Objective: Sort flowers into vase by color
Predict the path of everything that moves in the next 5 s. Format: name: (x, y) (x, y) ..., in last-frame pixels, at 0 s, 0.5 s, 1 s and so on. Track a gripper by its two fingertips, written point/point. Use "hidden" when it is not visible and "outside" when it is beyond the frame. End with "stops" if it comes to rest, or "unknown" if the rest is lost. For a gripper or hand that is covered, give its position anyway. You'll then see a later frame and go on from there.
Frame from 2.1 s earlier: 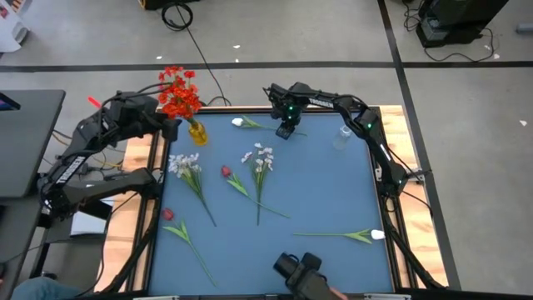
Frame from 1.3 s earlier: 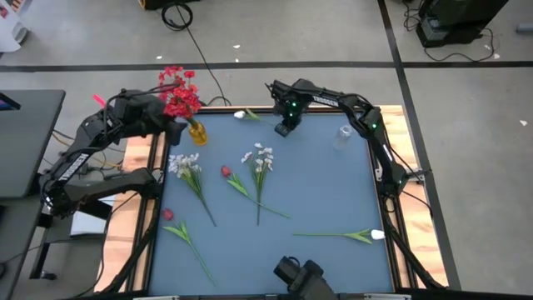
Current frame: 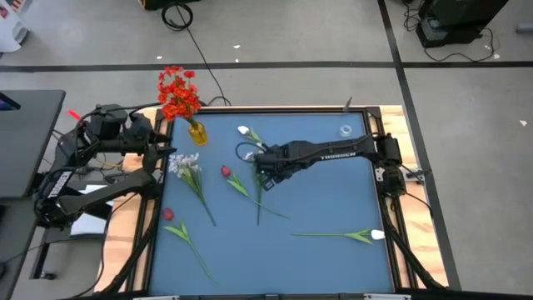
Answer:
red tulip: (247, 193) (247, 193) (247, 193) (247, 193) (247, 193) (247, 193) (247, 193) (247, 193) (248, 193) (245, 194) (236, 201)
bunch of small white flowers: (259, 175) (259, 175) (259, 175) (259, 175) (259, 175) (259, 175) (259, 175) (259, 175) (262, 173) (261, 179) (253, 201)
robot's left gripper: (174, 140)/(178, 150) (178, 140)/(182, 148) (180, 127)/(185, 134) (185, 134)/(190, 138) (201, 137)/(203, 142) (222, 141)/(226, 146) (235, 139)/(238, 145) (235, 139)/(238, 147) (235, 142)/(238, 150) stops
robot's right gripper: (277, 175)/(282, 172) (262, 161)/(268, 157) (266, 142)/(272, 139) (269, 144)/(274, 140) (266, 150)/(271, 145) (266, 150)/(270, 145) (267, 150)/(271, 145) (269, 154)/(274, 149) (271, 156)/(276, 152) (280, 159)/(285, 154) (261, 176)/(263, 170)

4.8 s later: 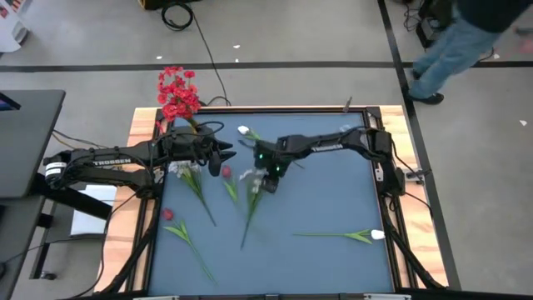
white tulip: (267, 146) (267, 146) (270, 143) (272, 140) (272, 141) (268, 139) (246, 127) (234, 125) (230, 132) (227, 137) (231, 140)
robot's left gripper: (233, 146)/(236, 153) (231, 143)/(235, 148) (230, 142)/(235, 146) (229, 140)/(234, 143) (229, 140)/(234, 144) (232, 146)/(236, 151) (236, 143)/(238, 149) (236, 133)/(235, 141) (235, 139)/(235, 140) stops
robot's right gripper: (266, 184)/(269, 178) (264, 155)/(268, 150) (274, 155)/(278, 149) (276, 146)/(280, 140) (280, 150)/(283, 147) (274, 152)/(274, 152) (256, 141)/(256, 141) (244, 144)/(244, 144) (241, 153)/(241, 153) stops

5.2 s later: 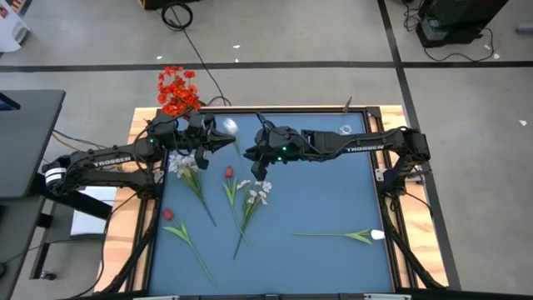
white tulip: (238, 148) (242, 150) (242, 150) (242, 150) (242, 150) (238, 152) (245, 123) (244, 111) (261, 83) (265, 98) (264, 96)
robot's left gripper: (235, 138)/(235, 138) (210, 122)/(210, 122) (208, 137)/(209, 138) (202, 145)/(205, 148) (199, 148)/(203, 152) (201, 153)/(204, 157) (207, 149)/(210, 152) (224, 126)/(225, 131) (236, 115)/(238, 120) (253, 116)/(255, 124) (268, 106)/(272, 115)
robot's right gripper: (244, 155)/(246, 151) (257, 145)/(261, 140) (247, 147)/(252, 145) (242, 155)/(247, 152) (243, 167)/(247, 165) (244, 169)/(244, 169) (253, 146)/(253, 146) (261, 133)/(261, 133) (278, 104)/(278, 104) (273, 121)/(273, 121) (271, 127)/(271, 127)

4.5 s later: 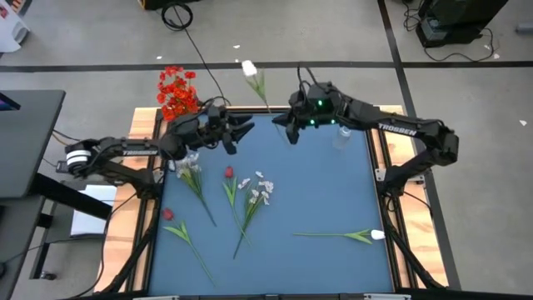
white tulip: (265, 98) (264, 96) (262, 94) (258, 98) (256, 100) (232, 99) (208, 99) (197, 97) (194, 95) (193, 98) (194, 108)
robot's left gripper: (253, 116)/(255, 124) (268, 106)/(272, 115) (261, 103)/(264, 110) (262, 102)/(263, 108) (264, 107)/(264, 107) (234, 102)/(234, 102) (203, 93)/(203, 93) (198, 94)/(198, 94) (197, 98)/(197, 98) (194, 103)/(194, 103) (193, 109)/(196, 110)
robot's right gripper: (273, 121)/(273, 121) (271, 127)/(271, 127) (268, 116)/(268, 116) (267, 119)/(267, 119) (267, 120)/(267, 119) (272, 112)/(277, 107) stops

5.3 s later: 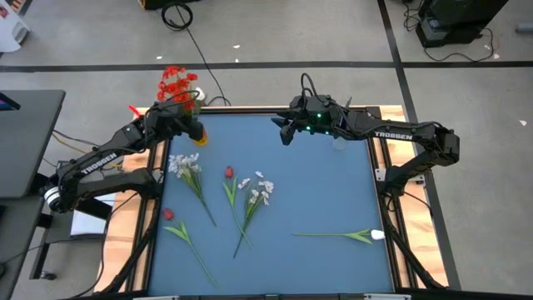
white tulip: (346, 235) (346, 235) (346, 235) (346, 235) (346, 235) (346, 235) (346, 235) (346, 235) (346, 235) (337, 234) (296, 238)
robot's left gripper: (192, 117)/(197, 119) (190, 127)/(200, 131) (181, 137)/(191, 142) (183, 137)/(193, 142) (178, 155)/(188, 159) (200, 170)/(205, 174) (213, 187)/(213, 194) (225, 199)/(223, 208) (231, 196)/(229, 206) (232, 191)/(231, 200) (237, 187)/(235, 197)
robot's right gripper: (272, 119)/(277, 113) (273, 130)/(278, 125) (267, 151)/(272, 147) (263, 157)/(267, 152) (284, 170)/(290, 165) (310, 189)/(315, 184) (317, 221)/(325, 218) (345, 235)/(347, 226) (349, 237)/(350, 229) (339, 242)/(339, 242) (290, 245)/(291, 245)

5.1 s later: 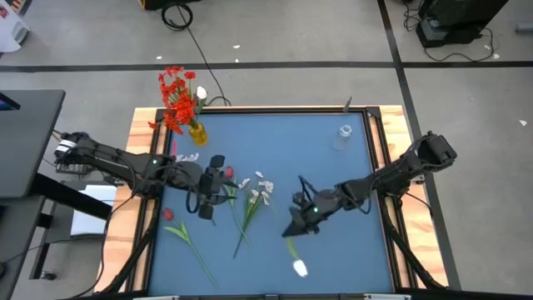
white tulip: (287, 238) (272, 216) (274, 211) (271, 204) (269, 200) (270, 202) (269, 201) (265, 194) (257, 184) (247, 166) (245, 150)
robot's left gripper: (239, 188)/(237, 198) (256, 191)/(253, 201) (260, 181)/(259, 191) (262, 182)/(260, 191) (263, 187)/(261, 196) (264, 182)/(263, 191) (269, 184)/(268, 189) (268, 182)/(268, 183) (253, 175)/(253, 175) (244, 173)/(244, 173) (239, 137)/(239, 137)
robot's right gripper: (283, 237)/(284, 237) (268, 211)/(268, 212) (271, 209)/(272, 211) (268, 206)/(269, 207) (266, 196)/(266, 198) (267, 201)/(268, 203) (266, 198)/(267, 199) (263, 190)/(264, 191) (262, 182)/(265, 186) (275, 127)/(269, 120) (280, 115)/(275, 107)

